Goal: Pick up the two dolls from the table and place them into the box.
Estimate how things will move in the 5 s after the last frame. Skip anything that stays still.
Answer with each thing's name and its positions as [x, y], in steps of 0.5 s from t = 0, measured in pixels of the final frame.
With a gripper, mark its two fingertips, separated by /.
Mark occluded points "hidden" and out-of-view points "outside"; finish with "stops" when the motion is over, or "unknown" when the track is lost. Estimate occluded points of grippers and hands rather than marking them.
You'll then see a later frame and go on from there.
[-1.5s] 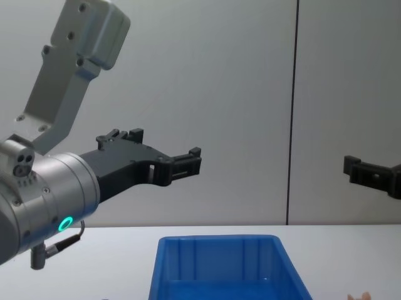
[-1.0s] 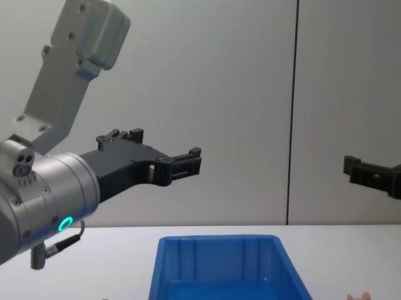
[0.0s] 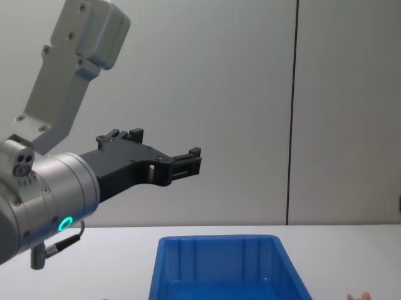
brown toy lion: hidden hidden hidden hidden hidden hidden hidden hidden [314, 180] [250, 239] [190, 294]
robot's right gripper: outside outside outside outside outside outside outside [400, 227]/outside [331, 203]/[341, 199] [276, 222]/[292, 214] [264, 232]/[297, 216]

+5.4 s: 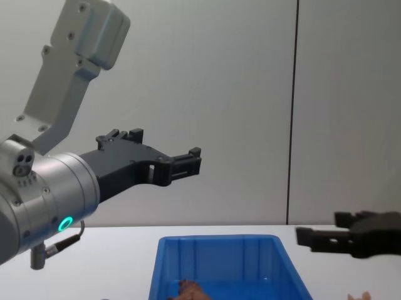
pink toy pig: [361, 298] [361, 298] [361, 298] [361, 298] [361, 298] [361, 296] [362, 281] [326, 234] [282, 237] [249, 285] hidden
robot's right gripper: [301, 241]/[337, 224] [346, 281]/[383, 262] outside outside outside outside outside [331, 244]/[345, 236] [283, 227]/[296, 219] [260, 241]/[288, 224] [279, 240]/[315, 220]

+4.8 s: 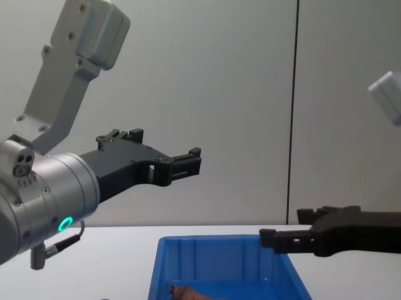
small blue toy: [105, 299] [105, 299] [105, 299] [105, 299] [105, 299] [105, 299] hidden [105, 299] [105, 299] [105, 299] [109, 264]
robot's left gripper: [139, 134]/[193, 153] [139, 134]/[193, 153] [134, 139]/[188, 158] [98, 172]/[154, 192] [79, 211]/[135, 231] [72, 243]/[123, 266] [74, 267]/[121, 293] [83, 285]/outside outside outside [98, 266]/[110, 274]
robot's right gripper: [264, 242]/[300, 221] [309, 241]/[344, 222] [331, 240]/[365, 222] [338, 240]/[373, 223] stops

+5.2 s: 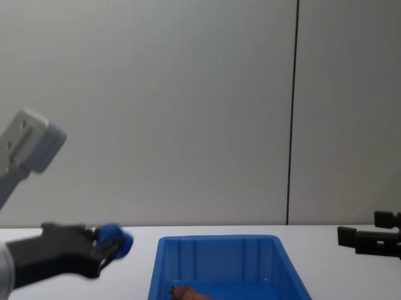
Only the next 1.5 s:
small blue toy: [114, 242] [165, 202] [204, 222] hidden
robot's left gripper: [107, 233]/[119, 240] [158, 194]/[167, 198] [195, 188]/[221, 202] [180, 149]/[229, 170]

